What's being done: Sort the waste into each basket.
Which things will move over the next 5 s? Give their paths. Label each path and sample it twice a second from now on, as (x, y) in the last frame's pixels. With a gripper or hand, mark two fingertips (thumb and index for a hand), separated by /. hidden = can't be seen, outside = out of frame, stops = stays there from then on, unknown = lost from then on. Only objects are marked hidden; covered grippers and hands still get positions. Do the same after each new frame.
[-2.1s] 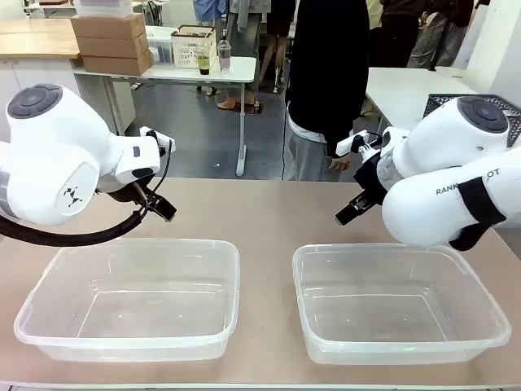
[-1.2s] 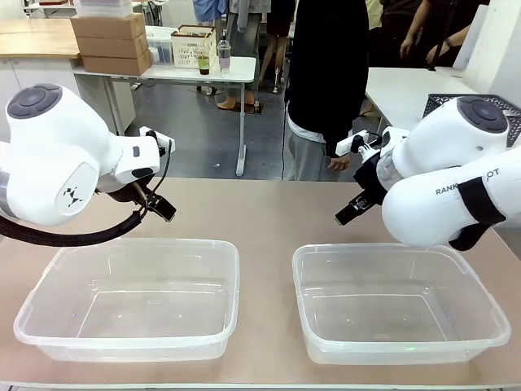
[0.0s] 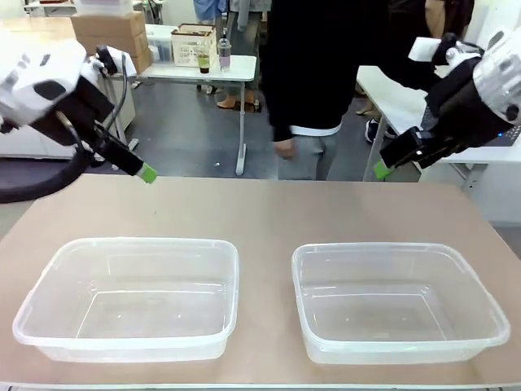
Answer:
dark gray perforated basket: (475, 122) (444, 135) (440, 160) (436, 184) (432, 204) stops
flattened red can: hidden (436, 143) (429, 161) (422, 180) (417, 195) hidden hidden (407, 190) stops
dented red can: hidden (446, 149) (437, 171) (429, 194) (422, 212) hidden hidden hidden hidden (405, 178) (420, 180)
hand on the left: (292, 154)/(287, 159) (254, 160)/(249, 167) (273, 165)/(268, 172) (293, 169)/(287, 177) (309, 173)/(303, 181) outside outside outside (436, 196)/(440, 216) (423, 183)/(419, 194) (417, 185)/(408, 197)
hand on the right: outside (436, 109)/(451, 106) (439, 130)/(451, 128) (441, 150)/(451, 150) (443, 166)/(451, 167) outside outside outside (443, 191)/(455, 202) outside (440, 180)/(453, 194)
robot's left gripper: (153, 180)/(134, 160) (102, 147)/(107, 157) (100, 102)/(116, 143) (94, 109)/(111, 148) (94, 167)/(88, 194) (33, 230)/(12, 239) (54, 225)/(23, 231) (63, 266)/(21, 264) (75, 275)/(39, 273) (76, 276)/(51, 274) (67, 278)/(63, 277)
robot's right gripper: (419, 167)/(378, 173) (452, 163)/(430, 124) (455, 135)/(458, 76) (458, 142)/(457, 84) (351, 203)/(324, 161) (268, 246)/(229, 218) (260, 265)/(217, 244) (255, 276)/(209, 270) (253, 286)/(210, 286) (242, 284)/(213, 285) (241, 288)/(236, 289)

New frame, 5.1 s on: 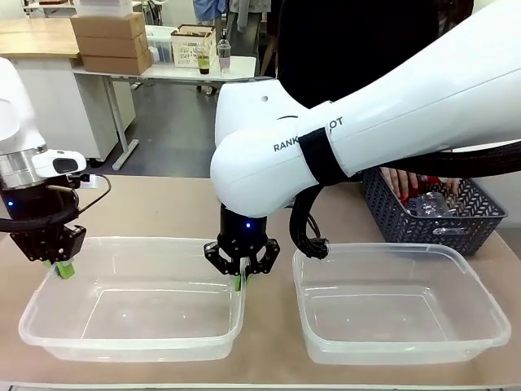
clear plastic bin: (135, 297) (139, 270) (143, 242) (175, 237) (220, 239) (288, 241) (296, 244) (290, 246) (285, 248) stops
flattened red can: (404, 189) (402, 187) (400, 186) hidden hidden hidden hidden hidden hidden (339, 151) (284, 210)
dented red can: (424, 181) (417, 178) (410, 176) hidden hidden hidden hidden hidden hidden hidden hidden
large clear plastic bottle: (447, 200) (446, 200) (445, 200) (443, 199) (441, 198) (440, 197) (440, 196) (440, 196) (440, 196) (439, 196) (436, 192)
hand on the left: (416, 187)/(406, 199) (406, 181)/(398, 191) (397, 175)/(390, 182) (407, 186)/(405, 198) (416, 194)/(417, 211) (398, 175)/(395, 188) outside outside outside (322, 136)/(323, 153) (278, 153)/(298, 185)
hand on the right: (440, 180)/(453, 194) (430, 180)/(442, 192) (419, 180)/(431, 190) (413, 177)/(423, 189) (412, 174)/(421, 186) (424, 174)/(434, 182) (424, 174)/(432, 181) (420, 174)/(427, 181) (418, 174)/(423, 181) outside outside
robot's left gripper: (66, 278)/(64, 277) (57, 268)/(54, 268) (55, 208)/(51, 208) (56, 229)/(52, 230) (147, 217)/(144, 216) (204, 224)/(200, 224) (195, 219)/(191, 219) (193, 229)/(189, 229) stops
robot's right gripper: (241, 288)/(238, 289) (243, 268)/(240, 268) (270, 220)/(266, 220) (269, 222)/(265, 222) (350, 227)/(347, 227) (403, 232)/(399, 232) (372, 230)/(369, 230) (374, 238)/(371, 238) stops

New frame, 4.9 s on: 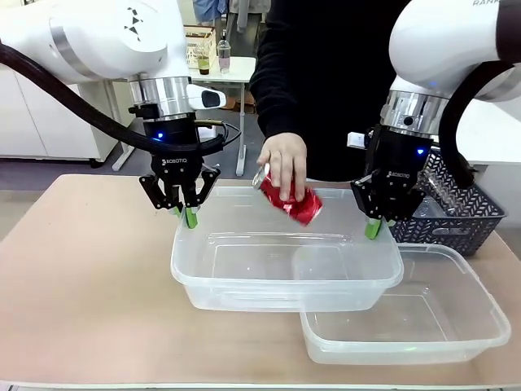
clear plastic bin: (285, 248) (285, 248) (285, 248) (285, 248) (285, 248) (285, 248) (285, 248) (285, 247) (284, 246) (281, 220) (279, 191)
flattened red can: (287, 195) (272, 270) (274, 271) (277, 276) (279, 279) (280, 281) (281, 283) (282, 283) (282, 283) (280, 255) (279, 222)
crushed black soda can: hidden (379, 119) (308, 138) (278, 210) (259, 254) (257, 254) (255, 255) (255, 255) (255, 255) (254, 227) (255, 197)
dented red can: hidden hidden hidden hidden hidden hidden (320, 245) (327, 250) (333, 254) (330, 229) (324, 196)
hand on the left: (260, 164)/(285, 199) (350, 111)/(351, 132) (300, 127)/(291, 143) (321, 131)/(319, 147) (331, 136)/(326, 151) (325, 142)/(304, 154) (318, 147)/(282, 156) (283, 140)/(269, 156) (248, 132)/(256, 155) (225, 132)/(242, 164) (223, 134)/(242, 175)
hand on the right: outside outside outside outside outside outside outside outside (361, 122)/(339, 157) (344, 128)/(322, 168) (331, 135)/(309, 176)
robot's left gripper: (193, 227)/(189, 227) (193, 227)/(189, 227) (193, 227)/(189, 227) (193, 227)/(189, 227) (193, 227)/(189, 227) (193, 227)/(189, 227) (193, 227)/(189, 227) (193, 227)/(189, 227) (193, 227)/(189, 227) (197, 168)/(193, 168) (204, 169)/(201, 169)
robot's right gripper: (374, 238)/(371, 238) (373, 238)/(371, 238) (373, 238)/(371, 238) (373, 238)/(371, 238) (373, 238)/(371, 238) (373, 238)/(371, 238) (373, 238)/(371, 238) (373, 238)/(371, 238) (373, 238)/(371, 238) (359, 196)/(357, 196) (352, 176)/(350, 176)

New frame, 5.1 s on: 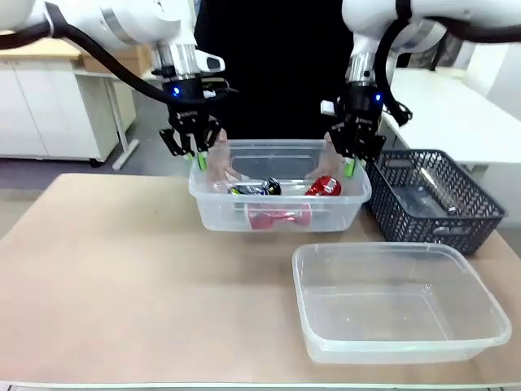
clear plastic bin: (279, 185) (280, 185) (280, 186) (280, 186) (279, 187) (276, 186) (274, 186) (274, 184) (270, 178) (249, 159) (172, 141)
flattened red can: (278, 215) (279, 215) (279, 216) (279, 216) (279, 218) (276, 217) (275, 217) (274, 214) (272, 207) (251, 184) (179, 157)
crushed black soda can: (255, 191) (255, 191) (256, 191) (256, 192) (256, 193) (254, 192) (252, 192) (252, 190) (250, 184) (246, 172) hidden
dented red can: (323, 190) (324, 190) (324, 191) (324, 190) (323, 191) (320, 191) (318, 191) (317, 188) (313, 181) (309, 171) hidden
hand on the left: (223, 134)/(242, 178) (223, 134)/(242, 178) (224, 134)/(242, 178) (224, 135)/(242, 177) (224, 137)/(243, 178) (223, 139)/(242, 177) (221, 139)/(240, 177) (220, 139)/(239, 175) (217, 134)/(233, 170) (213, 121)/(220, 161) outside
hand on the right: (328, 137)/(307, 178) (328, 138)/(309, 179) (329, 138)/(311, 180) (329, 139)/(312, 180) (330, 141)/(313, 180) (327, 140)/(310, 179) (326, 140)/(309, 178) (324, 138)/(307, 177) (318, 133)/(306, 167) (301, 120)/(292, 161) (242, 98)/(232, 167)
robot's left gripper: (203, 171)/(201, 171) (206, 169)/(203, 169) (205, 169)/(203, 169) (214, 167)/(194, 170) (216, 154)/(188, 158) (214, 140)/(176, 152) (220, 146)/(184, 159) (220, 143)/(184, 156) (198, 129)/(159, 147) (170, 175)/(124, 191) (217, 183)/(168, 198)
robot's right gripper: (350, 178)/(348, 177) (351, 179)/(349, 179) (351, 179)/(349, 179) (355, 179)/(346, 178) (361, 161)/(333, 157) (372, 148)/(343, 139) (373, 148)/(342, 139) (372, 149)/(341, 138) (402, 140)/(372, 117) (513, 172)/(475, 153) (516, 186)/(471, 178)

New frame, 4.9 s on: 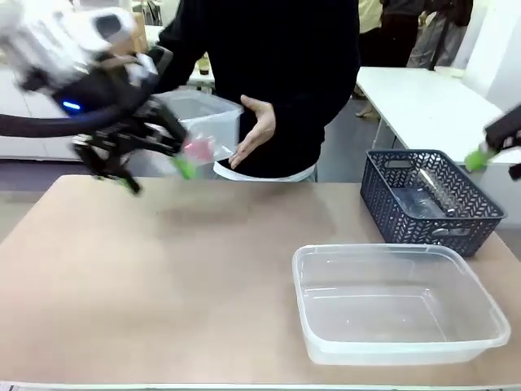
clear plastic bin: (186, 134) (116, 172) (75, 195) stops
clear plastic bin: (397, 303) (397, 303) (397, 303) (397, 303) (397, 303) (397, 303) (402, 302) (402, 285) (363, 237) (309, 200) (300, 198)
flattened red can: (195, 150) (112, 183) (62, 204) stops
hand on the left: outside outside (73, 136)/(57, 150) outside outside (437, 201)/(427, 215) (429, 192)/(419, 202) (424, 188)/(411, 195) (425, 191)/(405, 196) outside (422, 187)/(410, 200)
hand on the right: (242, 98)/(232, 167) outside outside outside (363, 158)/(376, 173) (417, 167)/(456, 190) (432, 177)/(458, 192) (439, 186)/(462, 194) (437, 192)/(460, 195) (434, 191)/(450, 199) (423, 187)/(439, 204)
robot's left gripper: (187, 177)/(141, 192) (347, 255)/(291, 261) (357, 262)/(301, 266) (340, 290)/(288, 292) (324, 303)/(285, 305) (309, 306)/(299, 306) (308, 306)/(303, 307) (306, 301)/(304, 301) (267, 245)/(265, 245) (206, 191)/(204, 192) (218, 196)/(215, 196)
robot's right gripper: (511, 177)/(469, 163) outside/(511, 213) outside/(512, 224) (519, 280)/(473, 274) (498, 299)/(462, 294) (483, 301)/(461, 298) (477, 301)/(471, 300) (488, 298)/(485, 298) (447, 215)/(445, 215) (379, 196)/(376, 196) (375, 198)/(373, 198)

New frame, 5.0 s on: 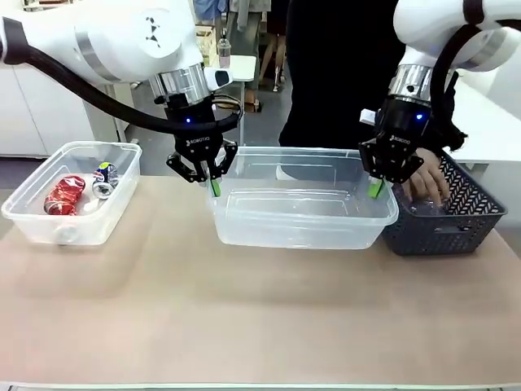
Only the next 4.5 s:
crumpled clear plastic bottle: (421, 204) (417, 200) (377, 168) (312, 118) (282, 186) (259, 206) (255, 207) stops
plastic bottle with blue cap and pink label: (414, 207) (414, 207) (413, 206) (412, 204) (407, 194) (298, 95) (291, 130) (281, 188) (275, 202) (275, 202)
large clear plastic bottle: (435, 200) (439, 199) (440, 198) (438, 196) (437, 195) (437, 195) (424, 176) (403, 145) (317, 110) (301, 154)
hand on the left: (422, 187)/(410, 200) (417, 184)/(408, 197) (375, 151)/(364, 169) (311, 100)/(295, 125) (287, 150)/(264, 151) (314, 91)/(307, 115) (315, 94)/(309, 120) (315, 109)/(314, 122) (313, 93)/(305, 94) (294, 133)/(272, 142)
hand on the right: (423, 187)/(439, 204) (422, 187)/(434, 205) (417, 184)/(424, 199) (407, 181)/(405, 198) (401, 179)/(405, 191) (410, 144)/(416, 154) (411, 137)/(419, 148) (411, 125)/(423, 137) (366, 112)/(379, 125) (354, 140)/(367, 147)

